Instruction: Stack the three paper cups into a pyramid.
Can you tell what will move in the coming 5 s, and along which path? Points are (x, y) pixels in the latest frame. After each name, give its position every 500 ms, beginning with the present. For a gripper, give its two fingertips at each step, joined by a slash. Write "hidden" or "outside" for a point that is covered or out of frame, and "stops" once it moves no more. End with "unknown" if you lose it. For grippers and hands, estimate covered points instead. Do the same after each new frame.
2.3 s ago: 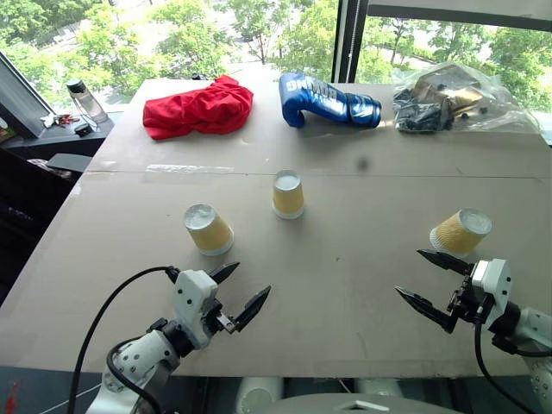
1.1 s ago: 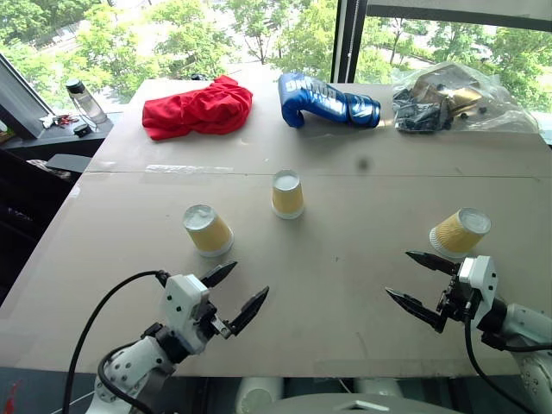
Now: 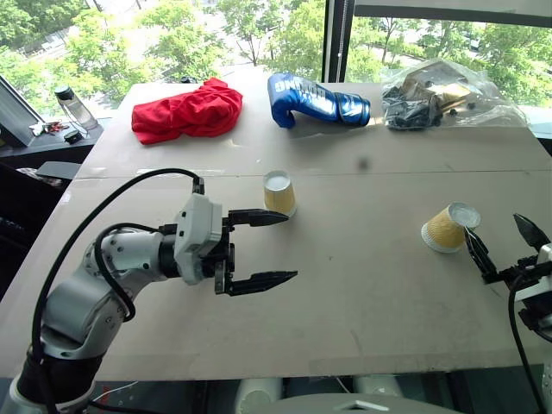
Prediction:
yellow paper cup: (450, 228) (434, 224) (414, 218) (394, 213) (369, 201) (370, 197) stops
yellow paper cup: (281, 193) (281, 193) (281, 193) (281, 193) (281, 193) (281, 193) (282, 193) (284, 193) (287, 192) (312, 187) (335, 186)
left gripper: (289, 217)/(298, 273) (285, 210)/(298, 260) (278, 204)/(295, 250) (271, 198)/(293, 239) (249, 208)/(278, 242) (243, 198)/(277, 226) (250, 178)/(287, 193) (263, 173)/(294, 185) (277, 167)/(301, 177) (305, 161)/(328, 170) (330, 161)/(352, 171)
right gripper: (514, 214)/(464, 227) (480, 210)/(439, 221) (446, 201)/(413, 214) (413, 192)/(386, 206) (384, 179)/(360, 194) (391, 174)/(364, 191) (414, 183)/(383, 207) (421, 201)/(394, 233) (429, 220)/(405, 260) (430, 219)/(405, 260) (436, 213)/(407, 250)

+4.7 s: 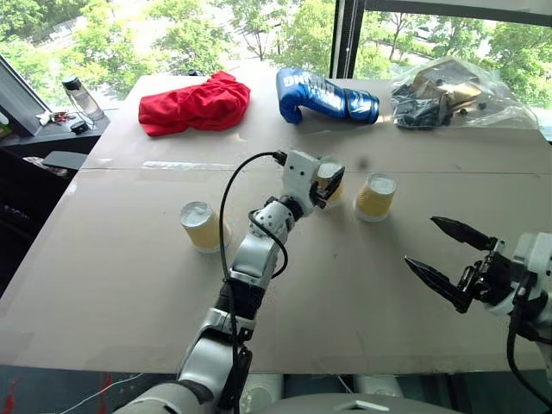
yellow paper cup: (329, 183) (339, 189) (343, 196) stops
yellow paper cup: (205, 227) (205, 227) (205, 227) (205, 227) (207, 226) (211, 224) (209, 222) (214, 210) (228, 180) (260, 135) (357, 134)
left gripper: (323, 157)/(345, 166) (335, 163)/(357, 173) (339, 169)/(361, 179) (332, 152)/(363, 169) (270, 156)/(311, 172) (170, 218)/(220, 220) (175, 211)/(220, 214) (186, 197)/(227, 201) (202, 164)/(242, 168) (239, 112)/(277, 121) (350, 101)/(380, 125)
right gripper: (430, 217)/(405, 257) (439, 210)/(408, 245) (440, 210)/(408, 243) (436, 209)/(405, 244) (423, 210)/(398, 248) (402, 213)/(389, 257) (401, 214)/(388, 259) (401, 210)/(388, 256) (402, 205)/(387, 250) (413, 197)/(393, 239) (444, 187)/(414, 222)

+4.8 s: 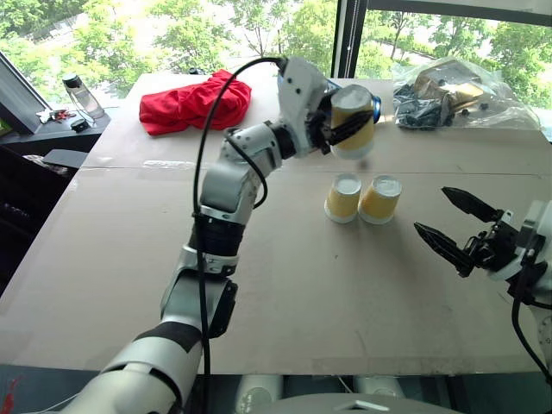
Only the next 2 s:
yellow paper cup: (352, 122) (365, 150) (371, 162) stops
left gripper: (343, 90)/(374, 113) (361, 119)/(388, 143) (374, 125)/(397, 154) (324, 166)/(345, 194) (260, 235)/(283, 258)
right gripper: (442, 188)/(413, 223) (447, 186)/(415, 220) (447, 186)/(415, 219) (441, 212)/(413, 244) (437, 242)/(413, 273)

